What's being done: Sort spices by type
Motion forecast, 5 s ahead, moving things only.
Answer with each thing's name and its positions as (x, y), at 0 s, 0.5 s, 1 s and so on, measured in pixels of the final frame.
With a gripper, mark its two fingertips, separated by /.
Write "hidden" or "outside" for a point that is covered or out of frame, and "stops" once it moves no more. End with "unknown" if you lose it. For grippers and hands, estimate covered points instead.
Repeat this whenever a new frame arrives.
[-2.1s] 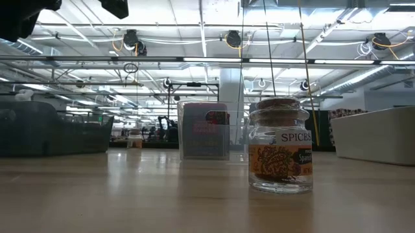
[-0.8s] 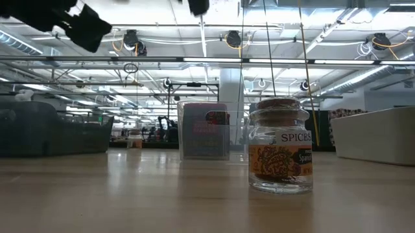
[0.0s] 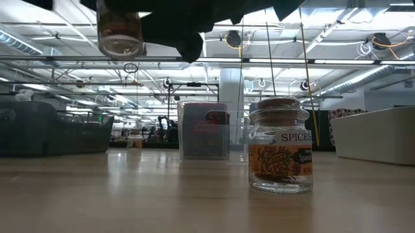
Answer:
glass saffron jar with orange label: (120, 27) (113, 38) (106, 51) (105, 45) (105, 47) (107, 51) (107, 52) (107, 56) (91, 92) (70, 137) (18, 150)
robot's left gripper: (111, 12)/(54, 5) outside (124, 14)/(52, 12) (125, 16)/(52, 13) (134, 22)/(62, 22) (136, 31)/(64, 27) (132, 35)/(79, 34) (128, 39)/(81, 39) (121, 51)/(75, 53) (107, 27)/(70, 22) (51, 68)/(18, 60)
robot's right gripper: (112, 12)/(119, 32) (107, 20)/(113, 42) (98, 35)/(104, 57) (96, 26)/(101, 50) (96, 26)/(101, 51) (98, 30)/(102, 54) (97, 30)/(102, 54) (98, 31)/(103, 57) (104, 38)/(112, 74) (115, 65)/(125, 93) (125, 69)/(136, 95)

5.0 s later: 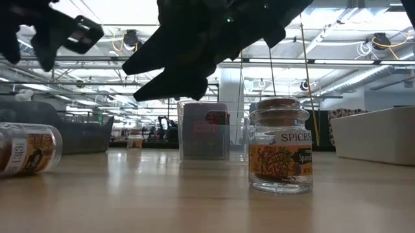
glass saffron jar with orange label: (18, 150) (34, 151) (47, 152) (53, 153) (51, 152) (45, 153) (78, 96) (111, 40) (137, 5) (144, 7) (143, 8)
glass saffron jar with orange label: (280, 146) (280, 146) (291, 145) (308, 145) stops
robot's left gripper: (51, 68)/(18, 60) (33, 13)/outside (40, 16)/outside (41, 16)/outside (47, 18)/(3, 2) (47, 18)/(3, 2) (52, 18)/(11, 3) outside outside outside outside
robot's right gripper: (125, 69)/(136, 95) (123, 64)/(134, 92) (123, 84)/(109, 85) (95, 134)/(82, 120) (71, 148)/(68, 136) (75, 150)/(75, 143) (79, 138)/(80, 137) (110, 31)/(110, 42) outside/(149, 2) outside/(154, 7) outside/(155, 13)

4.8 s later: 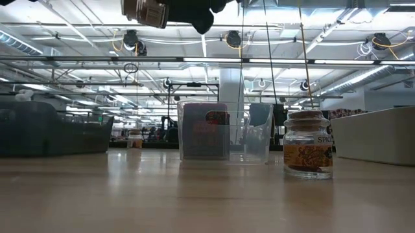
glass saffron jar with orange label: (145, 10) (140, 5) (134, 1) (132, 0) (131, 0) (130, 0) (128, 0) (126, 1) (117, 16) (101, 49) (84, 82)
robot's left gripper: outside outside/(119, 2) outside/(128, 4) outside/(131, 0) outside outside outside outside (124, 16)/(113, 21) (95, 75)/(87, 76) (86, 87)/(80, 86)
robot's right gripper: outside/(155, 12) outside/(151, 5) outside outside outside outside outside outside/(156, 11) outside/(179, 27) (180, 4)/(182, 31) (182, 4)/(183, 31)

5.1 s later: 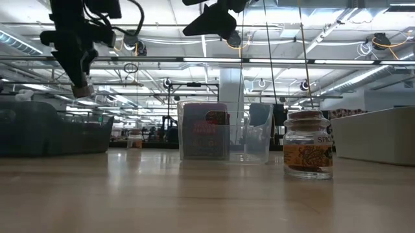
glass saffron jar with orange label: (82, 87) (75, 111) (77, 122) hidden hidden hidden hidden hidden hidden hidden hidden
robot's left gripper: (86, 88)/(80, 87) (80, 109)/(72, 110) (81, 120)/(73, 121) (82, 134)/(72, 135) (81, 136)/(69, 137) (78, 131)/(64, 132) (93, 102)/(82, 98) (136, 36)/(115, 15) (164, 1)/outside (237, 46)/(229, 32) (300, 85)/(310, 75)
robot's right gripper: (182, 4)/(184, 32) (183, 6)/(185, 33) (184, 7)/(186, 34) (185, 14)/(186, 41) (183, 25)/(185, 49) (180, 21)/(182, 46) (187, 6)/(188, 35) outside/(234, 24) outside/(318, 43) outside/(337, 30) outside/(337, 18)

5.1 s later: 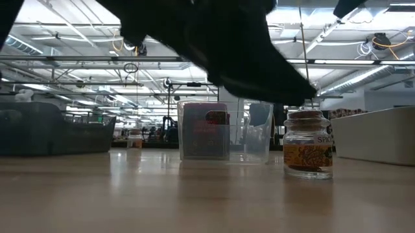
glass saffron jar with orange label: (308, 145) (308, 145) (308, 145) (309, 145) (310, 144) (310, 144) (310, 144) (309, 144) (309, 144) (306, 142) (297, 122)
robot's left gripper: (302, 99)/(313, 90) (309, 108)/(319, 100) (311, 114)/(323, 112) (317, 90)/(328, 91) (313, 87)/(329, 90) (313, 101)/(325, 101) (319, 122)/(330, 127) (313, 128)/(324, 135) (310, 131)/(320, 139) (309, 136)/(315, 141) (306, 93)/(309, 89)

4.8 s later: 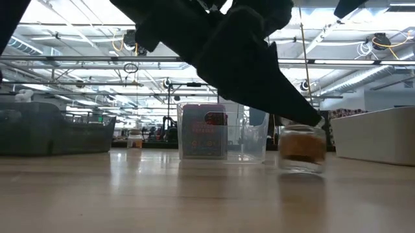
glass saffron jar with orange label: (302, 139) (289, 97) (222, 63) (154, 77) (87, 91) (83, 114) hidden hidden hidden hidden hidden
robot's left gripper: (312, 121)/(317, 123) (303, 76)/(303, 72) (218, 22)/(212, 15) (119, 53)/(120, 51) (95, 81)/(99, 81) (89, 112)/(94, 112) (88, 123)/(93, 125) (89, 127)/(94, 130) (84, 131)/(89, 135) (96, 109)/(100, 112) (116, 86)/(123, 88)
robot's right gripper: outside/(337, 16) outside/(337, 16) outside/(337, 15) outside/(329, 11) stops

